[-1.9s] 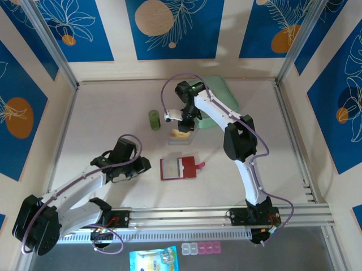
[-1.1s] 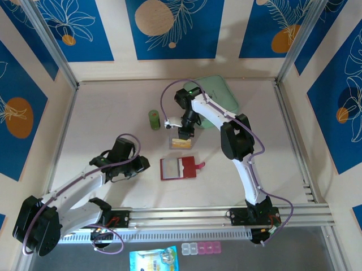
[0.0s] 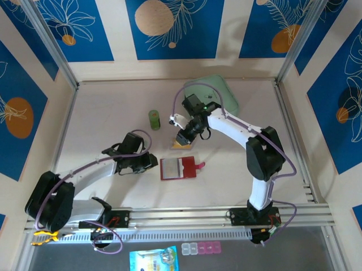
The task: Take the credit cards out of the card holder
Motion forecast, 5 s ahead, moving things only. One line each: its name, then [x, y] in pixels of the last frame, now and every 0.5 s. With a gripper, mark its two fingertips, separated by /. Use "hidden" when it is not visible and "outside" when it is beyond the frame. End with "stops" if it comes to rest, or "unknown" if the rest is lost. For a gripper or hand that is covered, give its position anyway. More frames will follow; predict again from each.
robot's left gripper: [153, 164]/[157, 162] [164, 166]/[165, 166] [163, 168]/[163, 168] [162, 169]/[162, 169] [161, 169]/[161, 169] [160, 166]/[161, 166] [165, 162]/[169, 160] [169, 164]/[173, 162] [172, 164]/[176, 162] [180, 162]/[186, 160] [184, 163]/[191, 160]
robot's right gripper: [182, 139]/[184, 137] [181, 151]/[184, 151] [176, 157]/[181, 158] [173, 161]/[178, 163] [175, 162]/[180, 163] [177, 162]/[182, 163] [179, 163]/[183, 164] [179, 163]/[183, 164] [182, 159]/[186, 160] [191, 155]/[195, 157] [197, 155]/[201, 157]

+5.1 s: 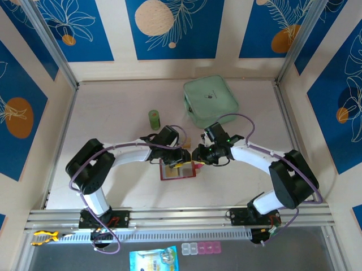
robot's left gripper: [184, 163]/[191, 160] [175, 161]/[179, 160] [165, 165]/[167, 164] [165, 166]/[166, 166] stops
robot's right gripper: [196, 156]/[201, 157] [186, 158]/[191, 159] [180, 161]/[182, 162] stops

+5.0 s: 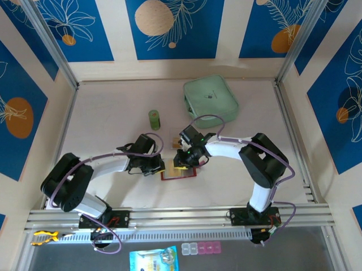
gold credit card 2: [174, 168] [175, 168] [175, 168] [175, 168] [175, 168] [179, 166] [183, 163] [184, 153] [185, 140] stops
robot's left gripper: [163, 167]/[164, 167] [169, 162]/[170, 161] [170, 167]/[170, 167] [170, 168]/[170, 168] [170, 168]/[170, 168] [170, 167]/[170, 167] [170, 167]/[170, 167] [169, 167]/[170, 167] [167, 162]/[168, 162] [160, 158]/[162, 157] [158, 159]/[160, 158]
robot's right gripper: [178, 163]/[182, 163] [181, 159]/[184, 160] [183, 163]/[187, 163] [181, 163]/[184, 164] [181, 163]/[183, 164] [186, 161]/[186, 161] [190, 158]/[190, 158] [191, 145]/[191, 145] [192, 134]/[192, 133] [189, 129]/[189, 129] [190, 133]/[190, 132]

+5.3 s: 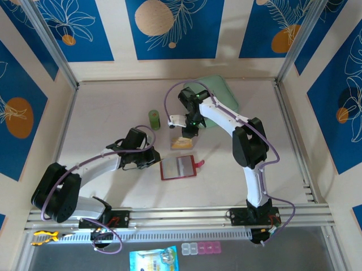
robot's left gripper: [158, 159]/[160, 158] [159, 159]/[160, 159] [160, 164]/[161, 163] [162, 168]/[162, 168] [162, 167]/[162, 167] [162, 167]/[162, 167] [162, 167]/[162, 166] [162, 167]/[162, 166] [161, 165]/[161, 164] [169, 162]/[172, 161] [170, 166]/[172, 165]
robot's right gripper: [190, 134]/[191, 131] [190, 133]/[191, 131] [186, 142]/[189, 141] [184, 150]/[186, 150] [176, 157]/[181, 158] [173, 160]/[178, 161] [175, 162]/[179, 163] [177, 162]/[181, 163] [179, 163]/[184, 164] stops

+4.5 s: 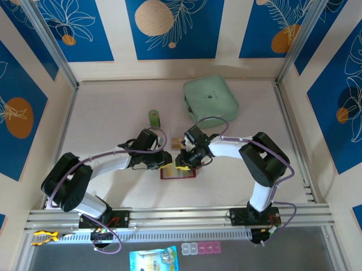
robot's left gripper: [169, 162]/[172, 161] [170, 166]/[172, 165] [172, 163]/[175, 162] [178, 162]/[181, 161] [185, 163]/[189, 162] [192, 165]/[195, 164] [190, 162]/[193, 161] [173, 160]/[176, 159] [165, 165]/[167, 164] [164, 167]/[166, 166] [164, 168]/[166, 167]
robot's right gripper: [180, 163]/[184, 164] [180, 163]/[184, 164] [180, 158]/[184, 159] [189, 154]/[194, 156] [200, 152]/[205, 154] [207, 156]/[211, 158] [205, 156]/[209, 158] [193, 160]/[197, 161] [183, 160]/[187, 161] [177, 160]/[181, 161] [177, 161]/[180, 162]

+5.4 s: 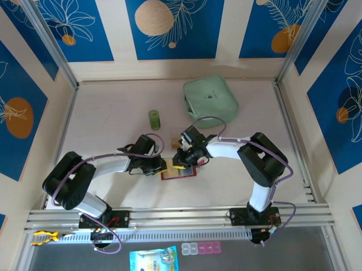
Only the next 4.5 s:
gold credit card 3: [171, 168] [173, 167] [173, 167] [174, 167] [174, 167] [174, 167] [174, 167] [176, 167] [182, 165] [183, 160]
robot's right gripper: [176, 162]/[178, 162] [178, 161]/[181, 162] [179, 161]/[182, 161] [180, 158]/[184, 158] [182, 161]/[186, 161] [181, 162]/[185, 163] [180, 162]/[182, 163] [183, 160]/[185, 161] [189, 159]/[190, 159] [189, 153]/[190, 153]

